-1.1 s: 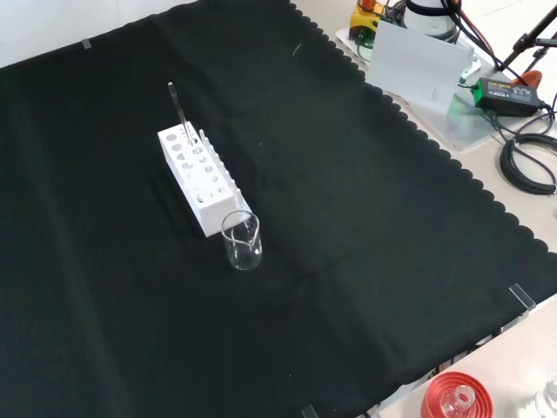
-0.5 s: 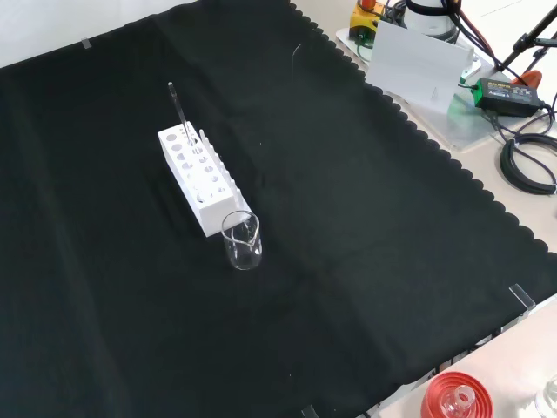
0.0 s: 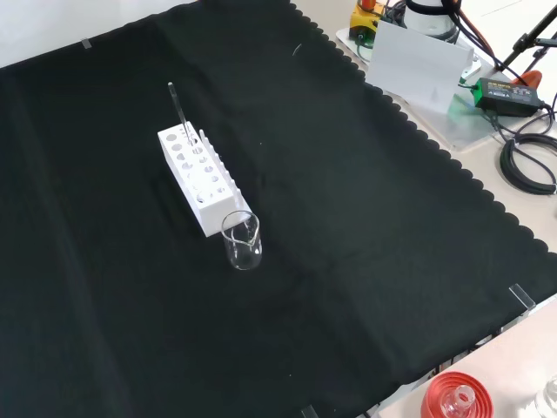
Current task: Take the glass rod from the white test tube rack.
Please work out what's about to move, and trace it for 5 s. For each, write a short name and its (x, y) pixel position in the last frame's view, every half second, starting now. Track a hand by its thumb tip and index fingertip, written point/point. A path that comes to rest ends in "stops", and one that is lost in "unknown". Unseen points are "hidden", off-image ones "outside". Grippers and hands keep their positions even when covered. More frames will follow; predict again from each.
white and black robot hand: outside outside outside outside outside outside outside (205, 35)/(135, 29) (203, 48)/(134, 45) (202, 61)/(136, 60) (201, 74)/(137, 76)

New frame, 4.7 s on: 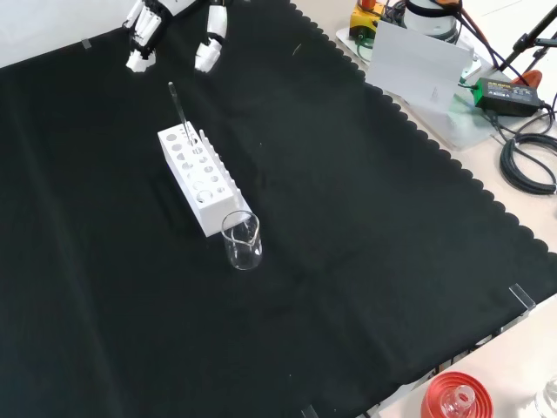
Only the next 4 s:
clear glass rod: (185, 125) (185, 125) (185, 125) (189, 124) (189, 124) (185, 114) (186, 92) (198, 71) (213, 53)
white and black robot hand: (202, 68)/(137, 69) (200, 78)/(137, 80) (200, 93)/(144, 98) (197, 102)/(159, 107) (192, 104)/(172, 108) (186, 88)/(171, 91) (190, 59)/(174, 61) (205, 30)/(189, 31) (224, 2)/(208, 1)

